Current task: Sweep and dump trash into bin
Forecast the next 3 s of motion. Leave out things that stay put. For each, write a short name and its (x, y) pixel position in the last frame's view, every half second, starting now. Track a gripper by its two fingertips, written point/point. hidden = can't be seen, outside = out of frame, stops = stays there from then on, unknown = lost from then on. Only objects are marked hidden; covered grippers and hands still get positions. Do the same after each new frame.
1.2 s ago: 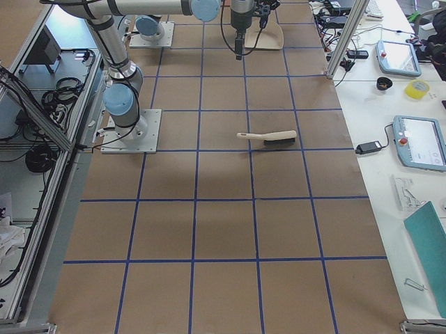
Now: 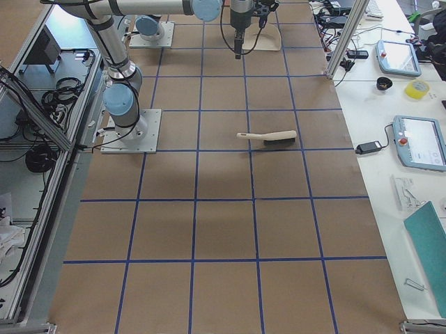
robot's left gripper: (258, 16)/(266, 17) (261, 10)/(271, 11) outside outside outside outside outside/(255, 2)

